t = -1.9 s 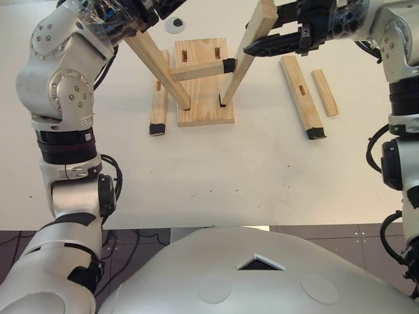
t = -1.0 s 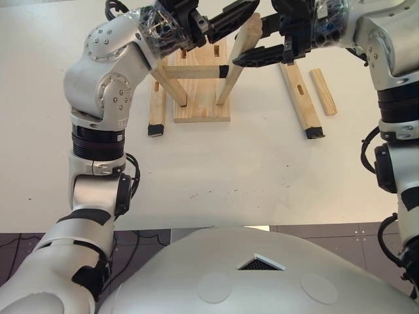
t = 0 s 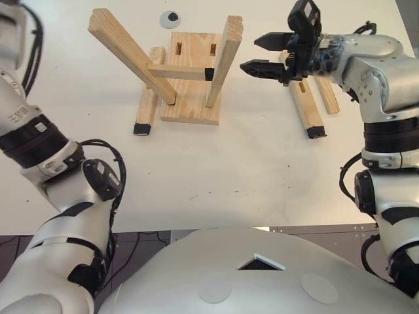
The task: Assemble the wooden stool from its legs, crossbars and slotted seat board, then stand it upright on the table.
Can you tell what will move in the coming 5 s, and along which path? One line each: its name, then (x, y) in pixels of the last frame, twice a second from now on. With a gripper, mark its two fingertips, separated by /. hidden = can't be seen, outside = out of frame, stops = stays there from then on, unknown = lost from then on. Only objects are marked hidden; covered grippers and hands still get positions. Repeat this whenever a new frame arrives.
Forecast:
slotted wooden seat board: (193, 77) (199, 79) (204, 80) (208, 82) (201, 83) (203, 92) (221, 102) (221, 102) (214, 92) (213, 96) (212, 100)
wooden stool leg: (134, 58) (142, 61) (151, 63) (158, 65) (144, 54) (143, 35) (171, 29) (173, 29) (188, 16) (200, 15) (214, 17)
wooden stool leg: (223, 62) (231, 64) (240, 66) (247, 67) (222, 73) (179, 85) (171, 90) (173, 89) (153, 57) (151, 46) (151, 37)
wooden crossbar with black tip: (180, 73) (188, 75) (196, 77) (203, 79) (186, 76) (166, 66) (175, 58) (175, 58) (174, 37) (179, 32) (185, 29)
wooden stool leg: (150, 91) (150, 91) (150, 91) (150, 91) (147, 90) (142, 88) stops
left gripper: outside outside outside (152, 70)/(157, 73) (154, 84)/(159, 87) (163, 78)/(167, 82) (167, 89)/(171, 93) (187, 133)/(191, 136) (176, 108)/(179, 111) (177, 105)/(180, 107) (177, 102)/(180, 105)
right gripper: (254, 43)/(240, 66) (253, 46)/(243, 63) (253, 50)/(246, 60) (252, 47)/(248, 51) (226, 44)/(223, 49) (188, 63)/(186, 69) (202, 56)/(199, 61) (239, 65)/(237, 68) (242, 77)/(240, 80) (243, 83)/(241, 86) (243, 92)/(241, 95)

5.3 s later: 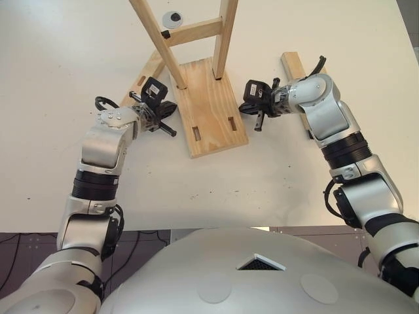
slotted wooden seat board: (208, 107) (217, 101) (219, 97) stops
wooden stool leg: (226, 24) (245, 22) (251, 20) stops
wooden stool leg: (156, 36) (176, 27) (183, 23) (186, 21) stops
wooden crossbar with black tip: (192, 31) (211, 26) (218, 21) (221, 18) stops
plain wooden crossbar: (327, 90) (327, 90) (327, 90) (327, 90) (332, 83) hidden hidden hidden hidden hidden (119, 56)
left gripper: (174, 103)/(177, 105) (183, 96)/(187, 99) (156, 50)/(161, 52) (139, 30)/(145, 32) (133, 27)/(139, 28) outside outside outside outside outside (102, 24)/(116, 27)
right gripper: (240, 106)/(238, 109) (247, 100)/(245, 103) (311, 71)/(299, 78) (338, 81)/(322, 88) (343, 91)/(328, 96) outside outside outside (252, 0)/(213, 0) (226, 0)/(192, 18) (234, 0)/(199, 28)

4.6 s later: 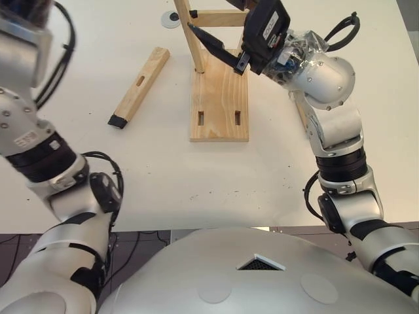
wooden stool leg: (140, 87) (140, 87) (140, 87) (143, 88) (162, 95) (169, 96) (174, 96) (173, 96) (167, 97) (155, 98) (148, 97)
plain wooden crossbar: hidden (119, 56) (117, 52) (115, 58) (136, 65) (144, 64) (151, 64) (158, 65) (158, 69) (146, 75) (136, 75)
left gripper: outside (102, 24)/(116, 27) (95, 23)/(109, 24) (89, 33)/(101, 31) (110, 40)/(122, 37) (119, 38)/(131, 36) (127, 38)/(138, 35) (138, 39)/(150, 37) (144, 45)/(156, 44) (132, 53)/(143, 52) (124, 61)/(137, 60)
right gripper: (219, 0)/(187, 23) (238, 0)/(202, 29) (236, 0)/(206, 35) (239, 0)/(209, 35) (236, 0)/(210, 39) (231, 0)/(209, 42) (230, 0)/(209, 44) (232, 1)/(210, 44) (233, 5)/(211, 49) (234, 11)/(213, 54) (238, 9)/(215, 51)

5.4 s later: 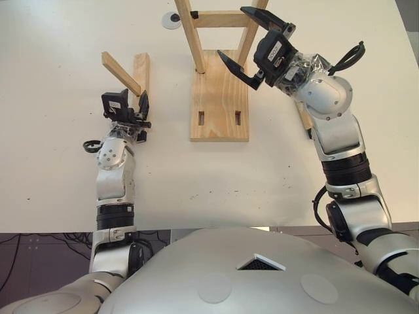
wooden stool leg: (140, 97) (140, 97) (141, 97) (149, 73) (164, 34) (201, 14) (224, 26) (236, 21) (271, 5) (270, 33) (269, 55)
plain wooden crossbar: (121, 73) (122, 73) (121, 74) hidden hidden hidden hidden hidden (214, 13) (218, 33) (221, 50)
left gripper: (124, 90)/(145, 90) (116, 100)/(141, 103) (124, 109)/(148, 113) (135, 82)/(160, 86) (147, 31)/(176, 32) (183, 14)/(212, 25) (203, 41)/(228, 60) (200, 36)/(222, 52) (173, 19)/(189, 26) (149, 45)/(170, 52) (131, 66)/(156, 73)
right gripper: (240, 9)/(217, 50) (244, 7)/(219, 48) (244, 9)/(220, 50) outside outside outside outside outside outside outside (276, 1)/(271, 19)

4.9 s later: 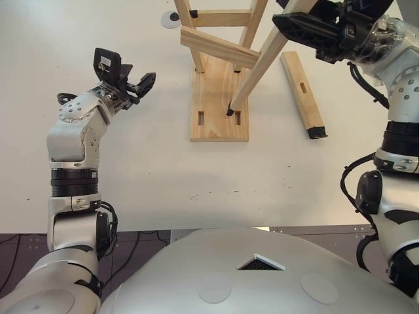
slotted wooden seat board: (220, 95) (220, 95) (220, 95) (220, 95) (217, 95) (213, 98) (211, 100) (214, 98) (214, 98) (216, 97) (220, 96)
wooden stool leg: (253, 20) (253, 20) (253, 20) (253, 20) (247, 21) (239, 22) (234, 23) (239, 23) (238, 23) (244, 21) (250, 19)
wooden stool leg: (186, 21) (186, 21) (186, 21) (186, 21) (182, 23) (174, 27) (169, 30) (175, 27) (174, 27) (179, 25) (184, 23)
wooden crossbar with black tip: (221, 18) (221, 18) (221, 18) (221, 18) (215, 20) (208, 24) (202, 26) (207, 24) (207, 24) (212, 22) (218, 19)
wooden stool leg: (268, 54) (270, 58) (273, 60) (274, 69) (275, 84) (273, 85) (269, 81) (264, 73) (260, 78) (263, 79) (269, 80)
plain wooden crossbar: (221, 48) (222, 56) (224, 62) (225, 74) (227, 89) (225, 93) (221, 93) (219, 86) (215, 92) (216, 92) (221, 92)
left gripper: (130, 65)/(155, 73) (133, 66)/(157, 74) (136, 67)/(159, 74) (137, 67)/(161, 74) (139, 68)/(162, 75) (145, 73)/(168, 79) (154, 81)/(176, 85) (163, 90)/(185, 94) (163, 88)/(183, 93) (164, 80)/(185, 84) (164, 75)/(185, 78)
right gripper: (276, 0)/(272, 18) (274, 7)/(271, 27) (275, 14)/(273, 35) (274, 28)/(273, 52) (277, 54)/(277, 82) (272, 61)/(274, 88) (266, 58)/(269, 84) (261, 48)/(263, 72) (254, 58)/(256, 82) (251, 72)/(251, 94) (250, 84)/(249, 105)

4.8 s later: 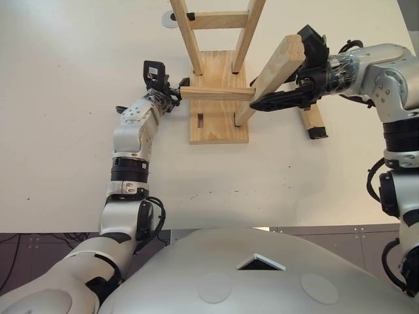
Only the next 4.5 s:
wooden stool leg: (266, 82) (274, 77) stops
wooden stool leg: (303, 95) (303, 95) (303, 95) (305, 92) hidden hidden (269, 3) (254, 7) (160, 0) (151, 28)
left gripper: (167, 75)/(189, 78) (158, 75)/(180, 77) (137, 72)/(160, 74) (124, 65)/(148, 66) outside outside outside outside outside (95, 0)/(111, 0)
right gripper: (250, 84)/(249, 105) outside (319, 57)/(299, 67) (324, 96)/(300, 105) outside outside outside (256, 0)/(240, 0) (262, 0)/(243, 0) outside

